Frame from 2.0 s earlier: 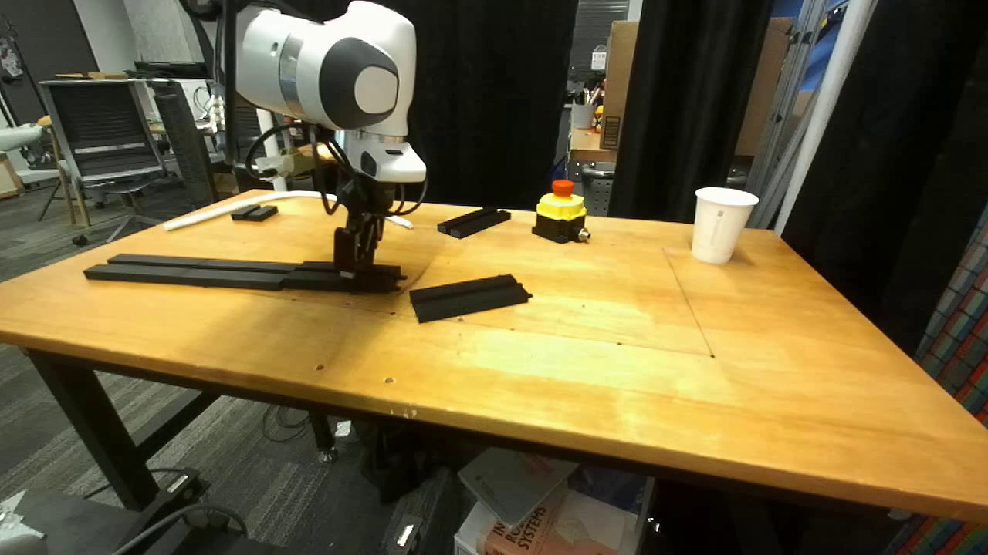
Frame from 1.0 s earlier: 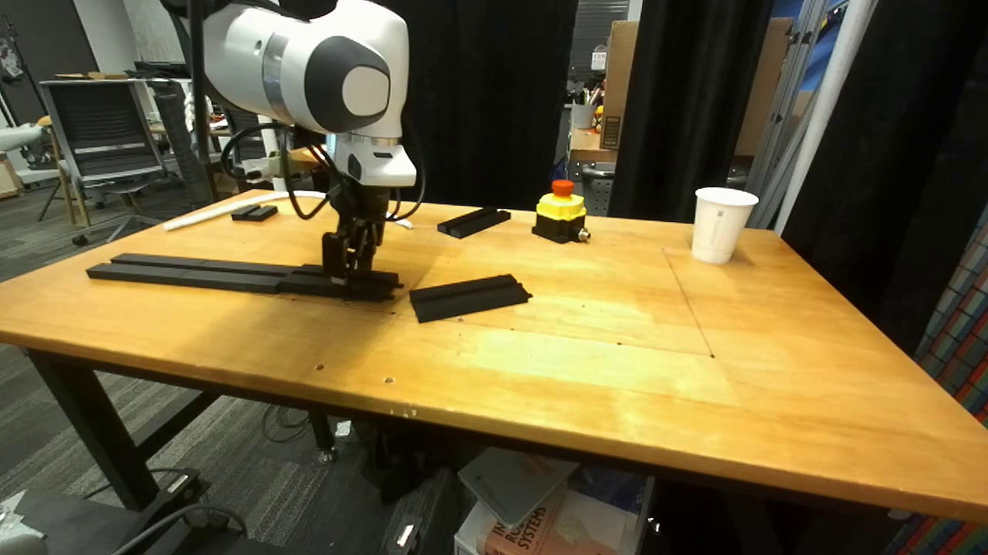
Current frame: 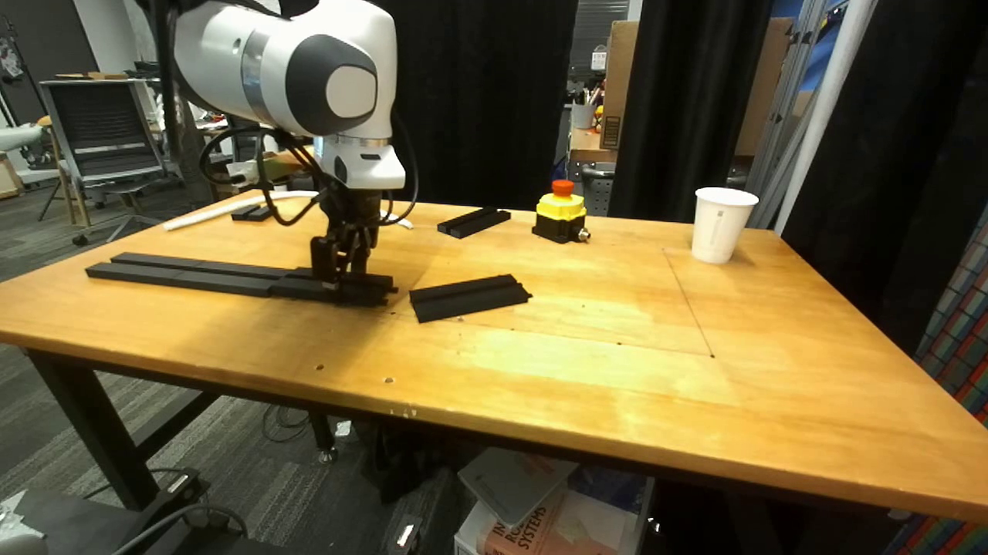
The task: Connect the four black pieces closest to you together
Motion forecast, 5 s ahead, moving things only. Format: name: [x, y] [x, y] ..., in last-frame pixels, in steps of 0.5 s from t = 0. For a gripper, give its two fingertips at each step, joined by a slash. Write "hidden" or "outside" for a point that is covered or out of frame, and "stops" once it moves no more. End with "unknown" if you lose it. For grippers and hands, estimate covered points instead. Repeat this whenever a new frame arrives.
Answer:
short black track piece: [333, 287] [330, 290] [330, 290] [329, 293] [327, 296] [322, 297] [314, 296] stops
gripper: [336, 301]/[357, 280] [331, 304]/[353, 283] [331, 304]/[355, 283] [328, 307]/[354, 286] [326, 309]/[353, 287] [321, 310]/[349, 288] [311, 309]/[339, 287] stops

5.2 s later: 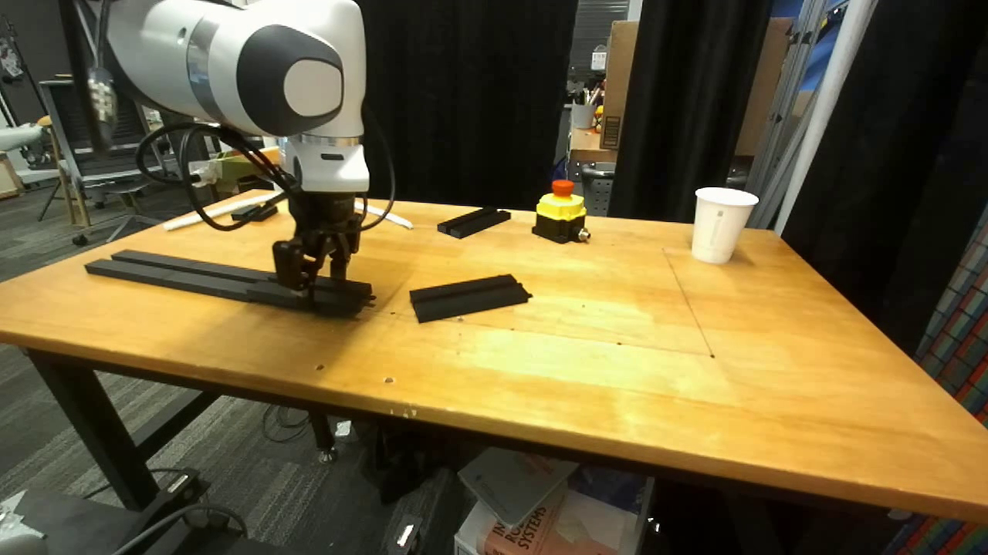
gripper: [307, 308]/[336, 286] [307, 310]/[335, 288] [309, 310]/[338, 288] [310, 310]/[338, 288] [308, 310]/[336, 288] [308, 311]/[335, 289] [308, 310]/[335, 288] [302, 309]/[335, 282] [310, 276]/[340, 246] [396, 243]/[402, 213] [450, 258]/[428, 223]

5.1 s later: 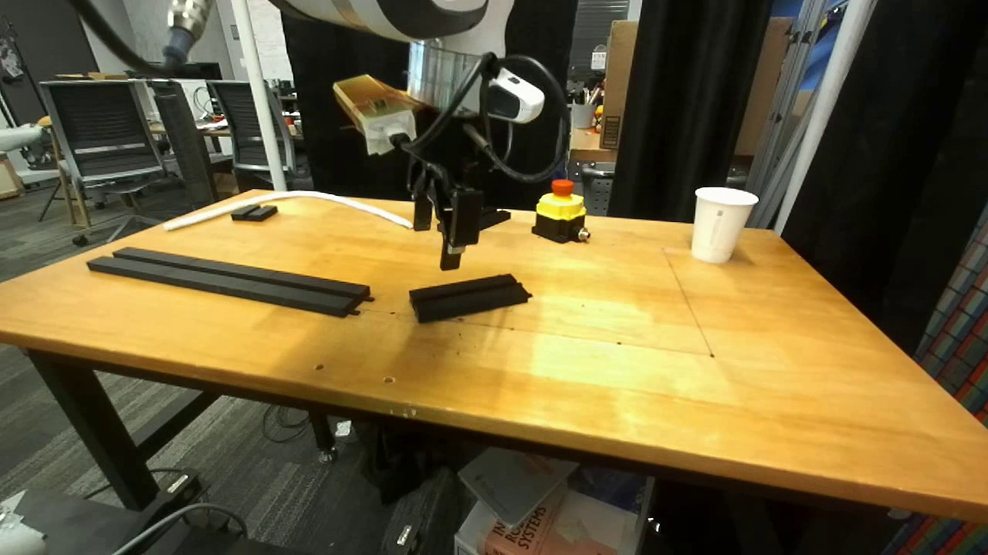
short black track piece: [469, 298] [469, 298] [469, 298] [469, 298] [468, 296] [461, 294] [439, 295] [434, 300] [429, 304] [423, 307] [416, 307]
gripper: [450, 267]/[424, 232] [457, 300]/[422, 267] [468, 308]/[434, 278] [470, 311]/[441, 281] [463, 311]/[444, 287] [457, 310]/[443, 286] [421, 307]/[423, 284] [414, 310]/[423, 287] [406, 316]/[419, 292] [396, 316]/[410, 292] [390, 316]/[406, 292]

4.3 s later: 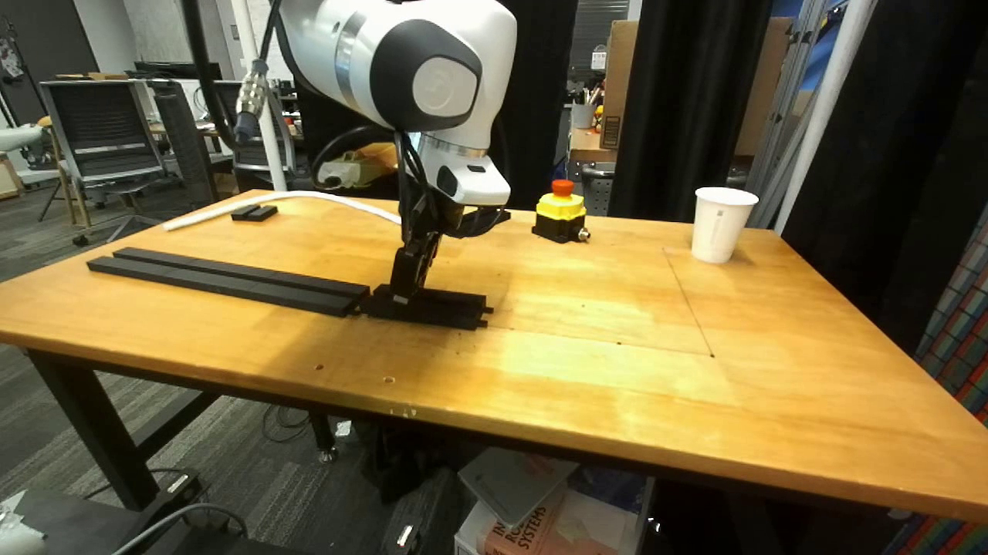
short black track piece: [309, 294] [305, 293] [302, 292] [299, 291] [295, 290] [293, 290] [293, 290] [292, 290] stops
short black track piece: [426, 307] [419, 307] [412, 307] [405, 307] [400, 306] [397, 306] [396, 309] [393, 309] [390, 307] stops
gripper: [401, 316]/[415, 292] [392, 316]/[408, 292] [387, 316]/[404, 292] [374, 310]/[393, 287] [370, 309]/[390, 285] [368, 310]/[389, 286] [367, 316]/[388, 291] [364, 316]/[385, 290] [362, 313]/[383, 288] stops

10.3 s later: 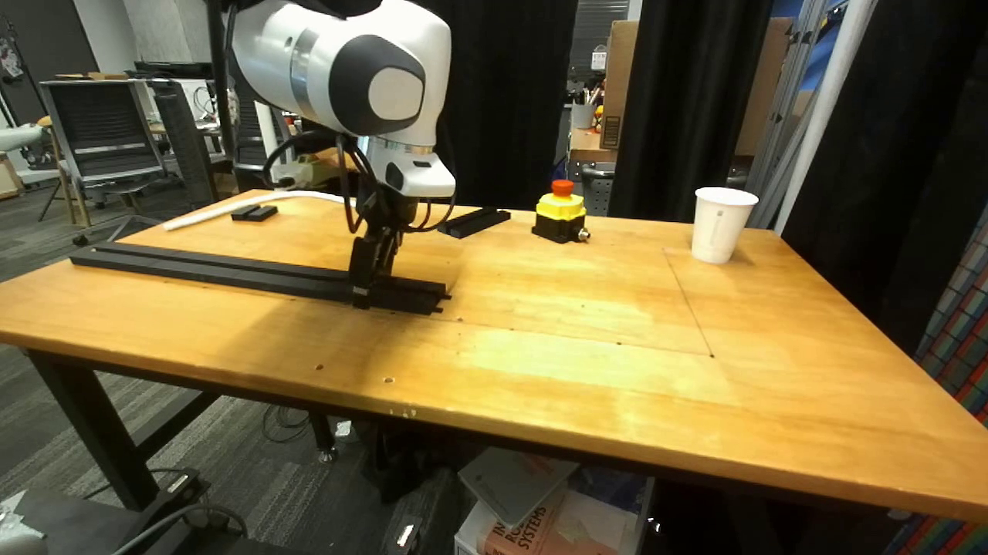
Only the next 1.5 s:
gripper: [363, 307]/[382, 279] [381, 236]/[380, 214] [376, 161]/[342, 145] [358, 43]/[271, 45]

